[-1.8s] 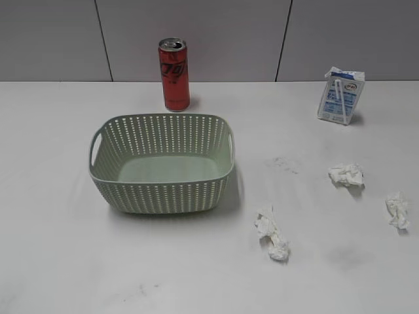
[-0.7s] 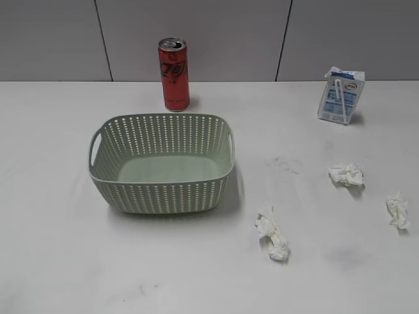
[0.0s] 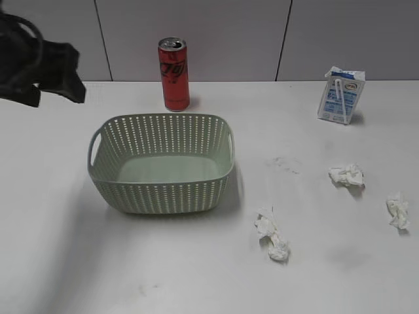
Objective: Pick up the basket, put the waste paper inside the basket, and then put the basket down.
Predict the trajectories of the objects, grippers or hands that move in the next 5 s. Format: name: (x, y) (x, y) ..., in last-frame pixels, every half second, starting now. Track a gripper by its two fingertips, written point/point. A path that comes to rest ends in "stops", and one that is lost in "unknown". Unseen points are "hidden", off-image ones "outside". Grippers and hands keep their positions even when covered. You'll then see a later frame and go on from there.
green plastic basket: (162, 163) (162, 163) (158, 163) (153, 145) (143, 130) (139, 129) (139, 127) (139, 127) stops
robot's left gripper: (39, 100)/(78, 102) (84, 148)/(117, 149) (95, 166)/(114, 166) (96, 163)/(96, 163) (79, 123)/(79, 123) (79, 130)/(79, 130) (80, 128)/(80, 128) (80, 129)/(80, 129) (78, 132)/(78, 132) stops
robot's right gripper: outside outside outside outside outside outside (310, 169)/(334, 171) (282, 188)/(304, 189) (333, 98)/(359, 91) outside outside

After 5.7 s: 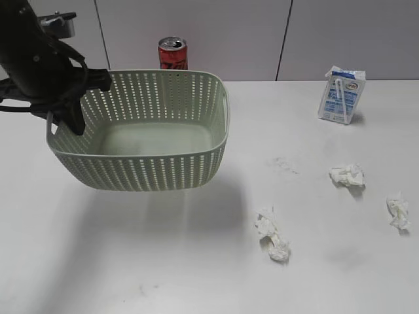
small crumpled white paper: (397, 211) (397, 211) (397, 211) (394, 209) (389, 206) (339, 173) (210, 86) (145, 122) (132, 144) stops
crumpled white paper ball: (347, 175) (347, 175) (347, 175) (347, 175) (347, 175) (347, 175) (347, 175) (347, 175) (347, 175) (347, 175) (320, 141)
robot's right gripper: outside outside (398, 201)/outside (376, 224)/(415, 223) (391, 222)/(395, 222) (349, 164)/(350, 164) (181, 48)/(183, 47) (132, 112)/(173, 99) (278, 80)/(318, 74) (338, 167)/(375, 171) (339, 179)/(363, 180)

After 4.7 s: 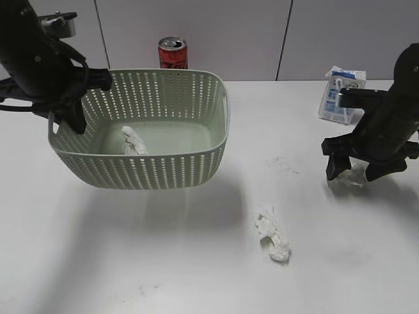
green plastic basket: (139, 129) (140, 129) (140, 130) (140, 130) (135, 130) (124, 130) (124, 130) (124, 129) (127, 128) (128, 127) (138, 136)
small crumpled white paper: (134, 143) (134, 143) (134, 144) (134, 143) (128, 145) (116, 145) (116, 145) (117, 144) (121, 144) (123, 143) (131, 151)
crumpled white paper ball: (347, 175) (298, 113) (249, 51) hidden (159, 148) (147, 148) (147, 148) (148, 148) (151, 147) (154, 148) (163, 157)
long crumpled white paper: (272, 235) (272, 235) (272, 235) (272, 235) (272, 235) (272, 235) (273, 234) (255, 194) (199, 66) (173, 135) (185, 143)
robot's left gripper: (80, 131)/(80, 131) (80, 131)/(80, 131) (81, 132)/(81, 132) (81, 132)/(81, 132) (74, 130)/(74, 130) (65, 128)/(65, 128) (65, 128)/(65, 128) (65, 128)/(65, 128) (69, 129)/(69, 129) (70, 129)/(70, 129) (80, 141)/(80, 141)
robot's right gripper: (332, 177)/(367, 180) (350, 178)/(352, 178) (245, 62)/(246, 61) (161, 102)/(188, 96) (227, 76)/(268, 64) (256, 222)/(288, 204) (259, 253)/(287, 238) (256, 219)/(257, 219) (178, 47)/(178, 47) (139, 118)/(177, 104) (309, 47)/(347, 39)

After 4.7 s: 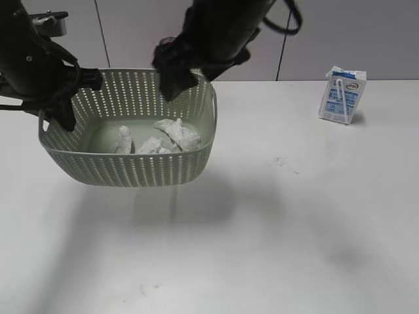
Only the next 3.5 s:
green plastic basket: (128, 127) (144, 141) (158, 155) stops
small crumpled white paper: (123, 143) (136, 156) (152, 168) stops
crumpled white paper ball: (156, 148) (168, 161) (178, 173) stops
long crumpled white paper: (179, 134) (188, 148) (198, 162) stops
robot's left gripper: (70, 128)/(70, 128) (90, 143)/(90, 143) (106, 153)/(112, 153) (60, 108)/(101, 110) outside/(1, 61) outside outside outside
robot's right gripper: (167, 92)/(205, 78) (393, 33)/outside outside outside stops

